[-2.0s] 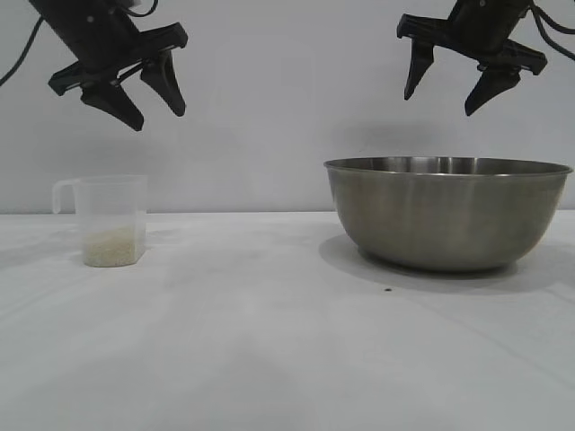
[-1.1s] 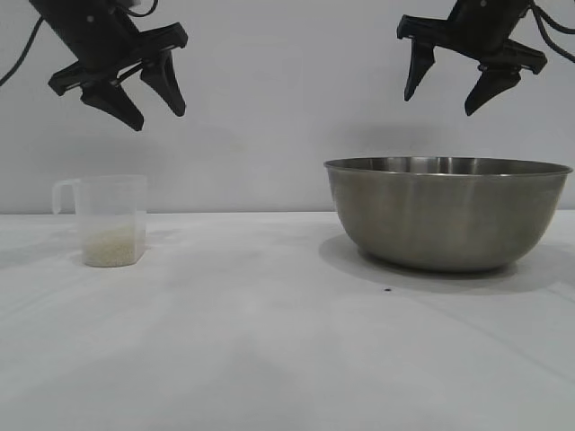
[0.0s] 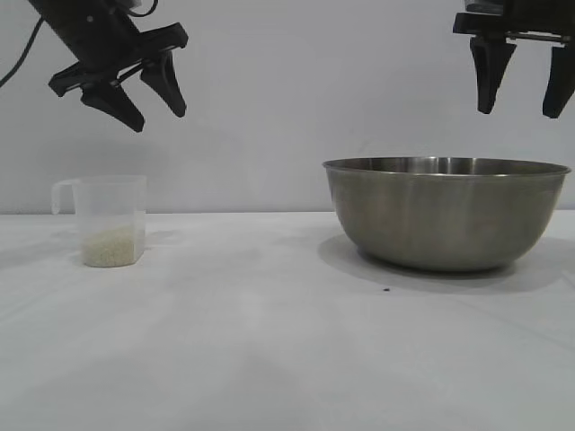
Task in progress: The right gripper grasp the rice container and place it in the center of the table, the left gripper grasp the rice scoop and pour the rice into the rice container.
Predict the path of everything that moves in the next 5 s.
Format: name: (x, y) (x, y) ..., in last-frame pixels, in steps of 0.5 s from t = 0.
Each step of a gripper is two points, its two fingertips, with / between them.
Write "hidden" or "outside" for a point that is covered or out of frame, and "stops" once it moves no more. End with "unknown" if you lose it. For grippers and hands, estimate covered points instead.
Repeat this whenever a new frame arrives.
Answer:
stainless steel bowl: (447, 214) (447, 214) (444, 212) (423, 210) (344, 214) (313, 221) stops
right gripper: (485, 112)/(551, 117) (495, 176)/(559, 177) (524, 188)/(552, 189) (517, 192)/(530, 195) (443, 186)/(454, 187) (418, 193)/(430, 195) outside outside outside outside outside

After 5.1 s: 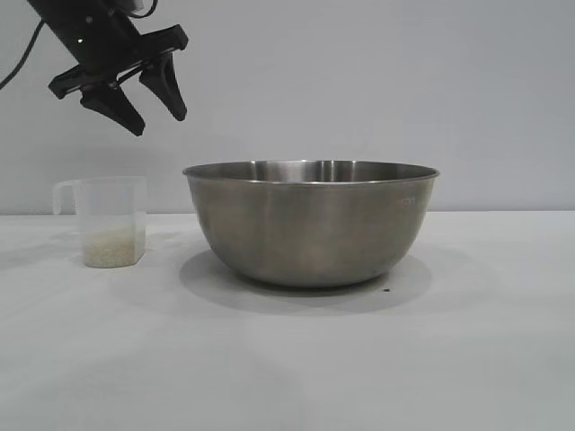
left gripper: (140, 134)/(182, 119) (142, 134)/(183, 119) (135, 124)/(176, 112) (78, 100)/(116, 90) (11, 74)/(46, 65) (0, 86)/(18, 76) (0, 122)/(8, 111) outside (0, 181)/(3, 169) (8, 223)/(1, 210) (39, 192)/(22, 184)

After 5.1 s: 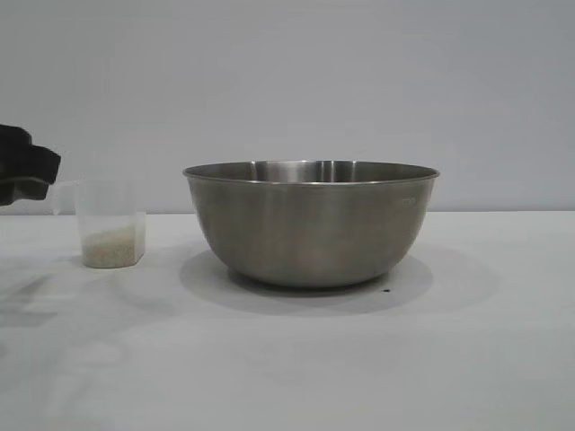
clear plastic measuring cup: (107, 220) (107, 220) (107, 220) (113, 220) (123, 220) (134, 220) (139, 207) (141, 183) (171, 148) (208, 110) (245, 72)
left gripper: (47, 184)/(27, 178) (42, 181)/(24, 176) (65, 193)/(48, 184) (77, 192)/(67, 185) (87, 190)/(80, 184) (97, 189)/(92, 183) (103, 174)/(99, 168) (106, 149)/(102, 142) (144, 108)/(141, 100) (191, 64)/(189, 54) (239, 20)/(237, 7)

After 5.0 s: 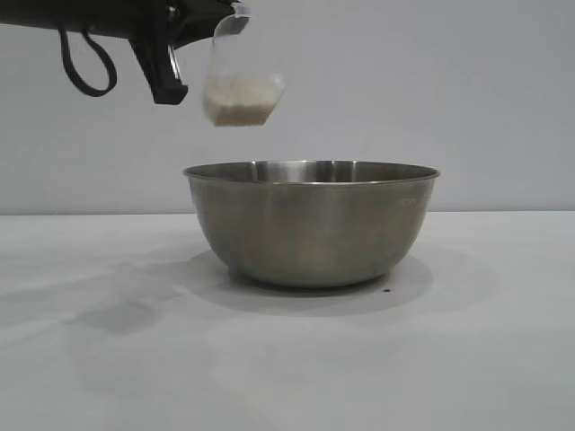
clear plastic measuring cup: (245, 72) (256, 75) (262, 78) (264, 76) (281, 75) (285, 75) (260, 70) (223, 63) (187, 61) (162, 111) (138, 161)
left gripper: (239, 20)/(237, 7) (258, 22)/(261, 9) (274, 24)/(280, 11) (287, 24)/(294, 12) (309, 24)/(318, 11) (313, 24)/(325, 11) (279, 21)/(286, 10) (225, 18)/(227, 8) (174, 19)/(170, 11) (142, 72)/(138, 64) (111, 125)/(106, 118)

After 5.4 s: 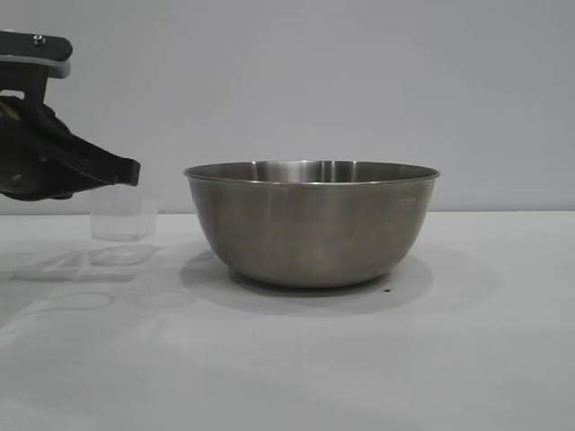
clear plastic measuring cup: (120, 198) (122, 209) (123, 220) stops
left gripper: (88, 163)/(83, 157) (88, 176)/(83, 170) (89, 189)/(84, 183) (79, 207)/(58, 195) (52, 210)/(28, 198) (38, 216)/(13, 200) (45, 212)/(20, 193) (28, 204)/(0, 189) (34, 137)/(0, 139) (36, 87)/(0, 92) outside

